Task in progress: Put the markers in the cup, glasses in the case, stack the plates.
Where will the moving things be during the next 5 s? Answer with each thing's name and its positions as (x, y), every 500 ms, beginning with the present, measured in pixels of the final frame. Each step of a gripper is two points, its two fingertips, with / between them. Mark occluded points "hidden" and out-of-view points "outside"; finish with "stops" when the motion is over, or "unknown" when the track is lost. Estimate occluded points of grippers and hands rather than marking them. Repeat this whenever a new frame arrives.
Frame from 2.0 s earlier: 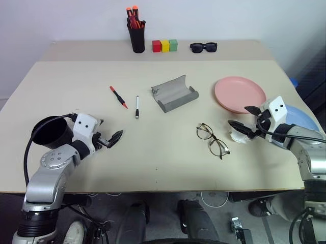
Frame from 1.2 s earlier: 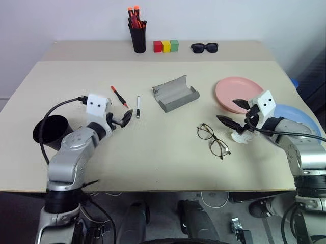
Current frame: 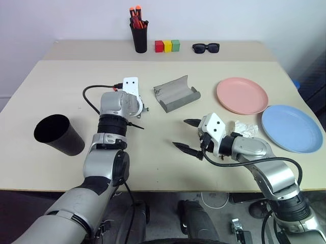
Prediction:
white marker with black cap: hidden hidden (61, 47) (18, 80) (20, 106) hidden (66, 134) (66, 134) (66, 134) hidden hidden
red and black marker: (120, 97) (120, 97) (120, 97) (120, 97) (120, 97) (120, 97) (120, 97) hidden hidden (48, 39) (26, 77)
left gripper: (135, 108)/(141, 108) (104, 84)/(108, 84) (63, 54)/(69, 53) (17, 83)/(23, 81) (19, 110)/(26, 107) (12, 116)/(40, 105) (85, 85)/(110, 78) (112, 102)/(128, 96) (117, 100)/(124, 98) (69, 63)/(73, 61) (29, 90)/(35, 87)
right gripper: (172, 142)/(183, 121) (164, 138)/(175, 116) (153, 131)/(166, 110) (140, 139)/(150, 116) (136, 142)/(145, 119) (136, 142)/(145, 120) (139, 130)/(150, 112) (143, 127)/(155, 110) (151, 124)/(166, 110) (149, 129)/(162, 113) (142, 140)/(151, 120)

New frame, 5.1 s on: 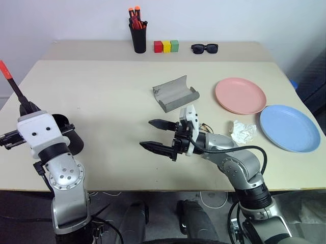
red and black marker: (17, 91) (41, 111) (59, 125) (63, 128) stops
gray glasses case: (175, 95) (175, 95) (175, 95) (175, 95) (175, 95) (175, 95) (172, 102) (166, 121) stops
left gripper: (21, 104)/(27, 101) (20, 116)/(39, 109) (46, 114)/(73, 108) (116, 94)/(140, 98) (156, 98)/(170, 103) (176, 104)/(180, 107) (169, 112)/(170, 114) (160, 128)/(160, 132) (164, 131)/(167, 143) (169, 140)/(173, 154) (172, 147)/(176, 162)
right gripper: (140, 143)/(148, 122) (139, 143)/(148, 122) (146, 136)/(157, 117) (163, 122)/(177, 106) (191, 122)/(209, 108) (216, 130)/(238, 117) (210, 132)/(231, 118) (203, 131)/(222, 118) (205, 135)/(221, 122) (206, 139)/(219, 126) (208, 141)/(217, 130)

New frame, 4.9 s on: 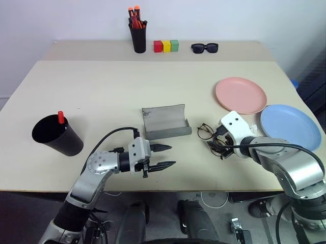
gray glasses case: (166, 122) (166, 122) (166, 122) (166, 122) (166, 122) (166, 122) (166, 124) (167, 127) (168, 131) stops
round thin-framed eyeglasses: (213, 140) (214, 139) (197, 112) (160, 118) (164, 126) (165, 127) (166, 127) hidden hidden hidden hidden
pink plate: (241, 95) (241, 95) (241, 95) (241, 95) (241, 95) (241, 95) (241, 95) (241, 95) (241, 95) (253, 95) (273, 95)
left gripper: (172, 147)/(177, 162) (171, 147)/(175, 162) (150, 128)/(156, 140) (133, 130)/(142, 139) (134, 123)/(142, 131) (141, 101)/(145, 104) (152, 96)/(154, 97) (157, 110)/(159, 112) (163, 124)/(165, 126) (173, 128)/(175, 130) (181, 130)/(183, 132)
right gripper: (207, 142)/(218, 129) (213, 137)/(215, 134) (195, 110)/(198, 108) (160, 114)/(161, 112) (165, 125)/(168, 119) (170, 129)/(176, 115) (180, 131)/(187, 116) (189, 127)/(198, 113) (197, 122)/(208, 110) (220, 116)/(230, 106) (245, 115)/(252, 108)

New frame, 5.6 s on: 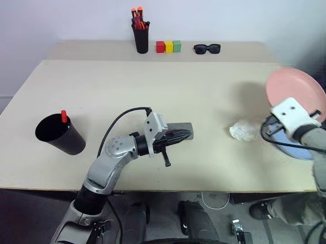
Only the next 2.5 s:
pink plate: (297, 96) (303, 114) (301, 124) (299, 132) stops
crumpled white tissue: (243, 131) (244, 130) (245, 130) (256, 121) hidden hidden
left gripper: (191, 131)/(192, 133) (192, 131)/(193, 133) (190, 129)/(192, 131) (189, 128)/(191, 130) (159, 115)/(161, 117) (128, 103)/(131, 104)
right gripper: (276, 114)/(278, 109) (268, 126)/(271, 122) (253, 129)/(256, 125) (252, 123)/(255, 119) (237, 121)/(247, 110) (222, 118)/(239, 101)

